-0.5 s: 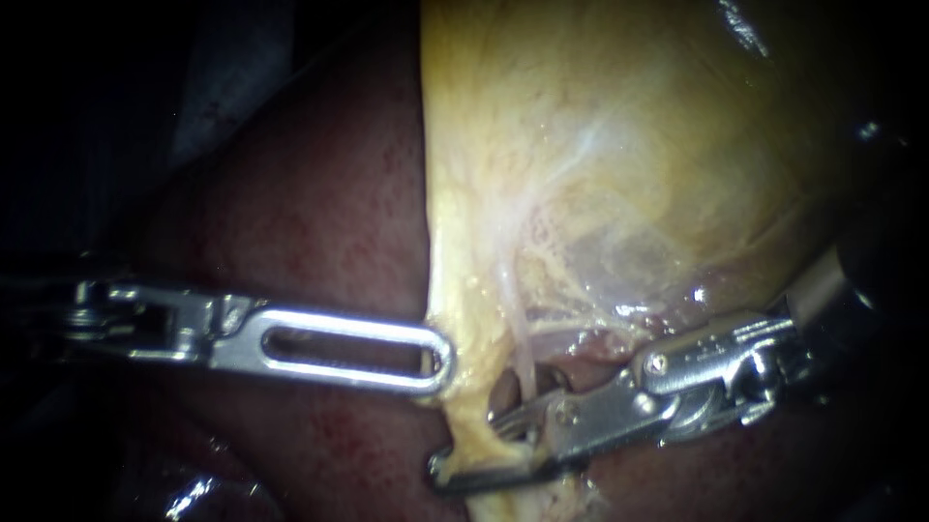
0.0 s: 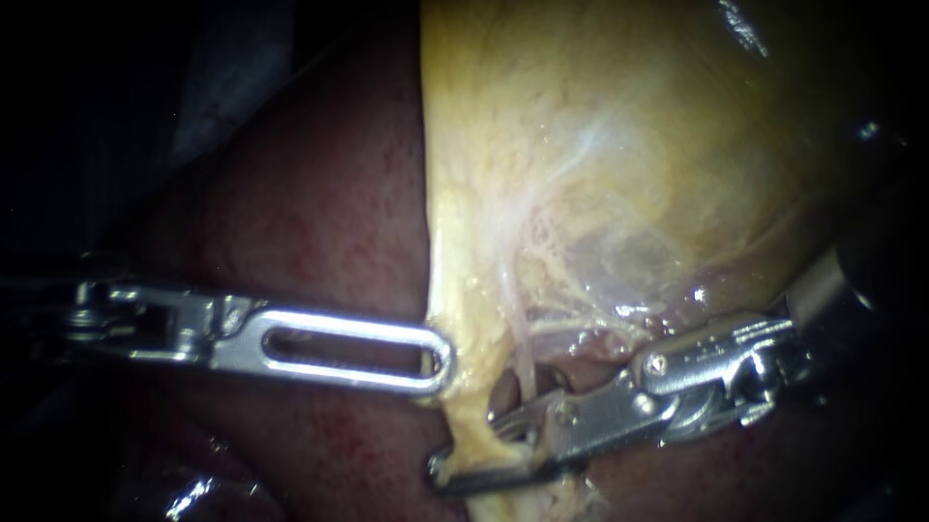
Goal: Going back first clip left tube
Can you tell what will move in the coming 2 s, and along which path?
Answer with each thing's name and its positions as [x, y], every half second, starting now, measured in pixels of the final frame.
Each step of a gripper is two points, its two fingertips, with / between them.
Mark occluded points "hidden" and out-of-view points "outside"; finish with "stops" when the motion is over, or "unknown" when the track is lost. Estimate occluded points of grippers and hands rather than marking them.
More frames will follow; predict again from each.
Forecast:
right gripper: [450, 439]/[433, 476] [467, 416]/[460, 503] [517, 377]/[537, 461] [612, 302]/[640, 391] [634, 276]/[660, 365]

